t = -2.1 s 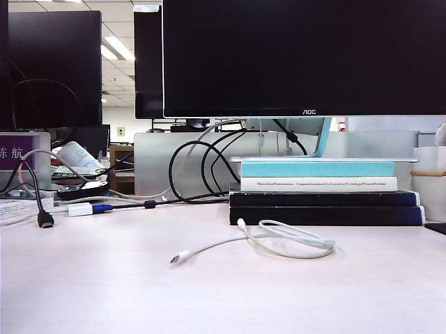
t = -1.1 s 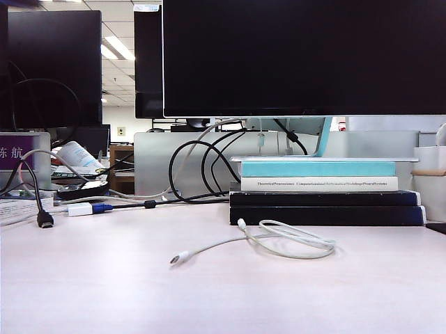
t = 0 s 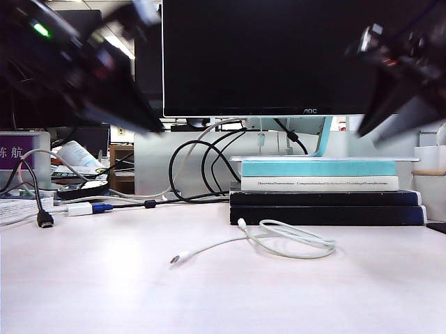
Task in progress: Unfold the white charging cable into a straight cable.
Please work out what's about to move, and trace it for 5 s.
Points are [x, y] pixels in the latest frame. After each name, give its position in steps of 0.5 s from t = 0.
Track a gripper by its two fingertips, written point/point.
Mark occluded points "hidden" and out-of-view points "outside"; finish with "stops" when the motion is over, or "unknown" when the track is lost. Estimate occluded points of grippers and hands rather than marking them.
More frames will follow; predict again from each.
white charging cable: [268, 241] [268, 241] [268, 241] [268, 241] [268, 241] [268, 241] [267, 241] [267, 237] [286, 203] [273, 183] [265, 161]
robot's left gripper: [152, 136]/[164, 134] [192, 176]/[207, 177] [206, 211]/[226, 213] [200, 241]/[224, 260] [167, 248]/[193, 272] [174, 255]/[197, 273] [193, 261]/[198, 263] [189, 249]/[190, 249] [208, 156]/[209, 156] [205, 109]/[206, 109] [213, 19]/[214, 19]
robot's right gripper: [359, 133]/[374, 142] [333, 152]/[352, 167] [307, 179]/[326, 193] [299, 174]/[317, 188] [299, 175]/[318, 188] [299, 174]/[317, 188] [298, 174]/[317, 187] [298, 174]/[317, 187] [297, 172]/[315, 186] [294, 170]/[312, 184] [314, 187]/[334, 197]

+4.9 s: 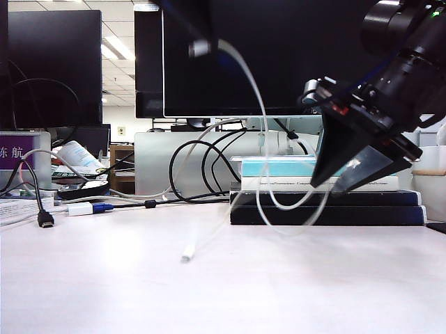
white charging cable: [265, 164] [261, 151] [214, 110] [286, 119] [253, 159] [257, 168] [321, 125] [235, 47] [190, 71] [335, 70] [231, 157]
robot's left gripper: [213, 39]/[215, 38] outside outside outside outside outside outside stops
robot's right gripper: [310, 184]/[330, 195] [325, 193]/[345, 199] [292, 167]/[310, 181] [240, 44]/[248, 81] outside/[240, 39] outside outside outside/[242, 13] outside/[238, 19] outside outside

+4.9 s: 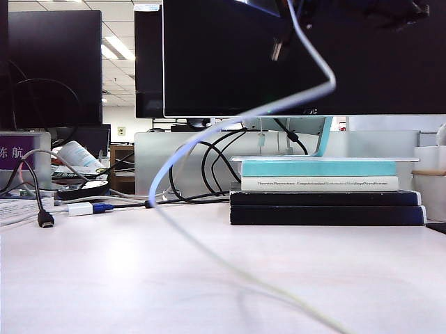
white charging cable: [233, 157] [211, 163] [196, 167] [271, 117] [305, 105] [273, 124] [249, 175] [247, 214] stops
robot's right gripper: outside outside outside outside [352, 37]/[353, 40] [361, 72]/[364, 75] [316, 89]/[318, 92] [344, 142]/[393, 137] [388, 180]/[439, 173] [441, 206]/outside [400, 218]/outside

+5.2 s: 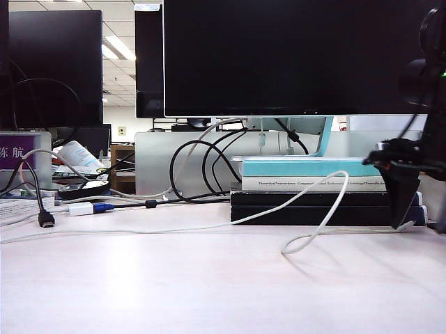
white charging cable: [247, 216] [248, 218] [248, 221] [244, 224] [246, 220] [254, 214] [258, 220] [259, 222] stops
robot's right gripper: [395, 232]/[445, 240] [383, 219]/[424, 230] [378, 226]/[412, 237] [390, 232]/[394, 233] [398, 219]/[401, 220] outside outside outside outside outside [427, 99]/[440, 108]

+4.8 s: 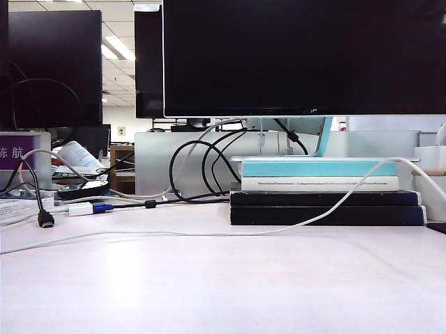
white charging cable: [261, 219] [261, 219] [259, 222] [261, 219] [261, 219] [261, 187] [247, 160] [224, 139] [202, 118] stops
robot's left gripper: outside outside outside outside outside outside [83, 41]/[93, 6] [172, 25]/[185, 7] outside outside outside
robot's right gripper: outside [403, 153]/[405, 154] [329, 204]/[331, 205] [337, 158]/[358, 163] [337, 164]/[362, 170] [326, 164]/[328, 164] [268, 17]/[270, 20] outside outside outside outside

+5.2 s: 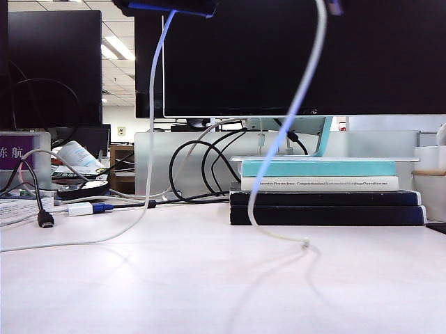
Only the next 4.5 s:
white charging cable: [202, 122] [204, 117] [206, 108] [207, 99] [217, 88] [226, 71] [225, 64] [223, 85] [215, 156] [209, 229]
robot's left gripper: [213, 4]/[214, 3] [207, 2]/[207, 1] outside [138, 1]/[138, 1] [125, 13]/[126, 13] [113, 31]/[113, 31] [106, 57]/[106, 57] [126, 86]/[126, 86] [154, 107]/[162, 97] [171, 98]/[193, 71]
robot's right gripper: outside outside [280, 13]/[282, 17] [309, 49]/[312, 51] [351, 70]/[354, 71] [400, 77]/[403, 77] outside outside outside outside

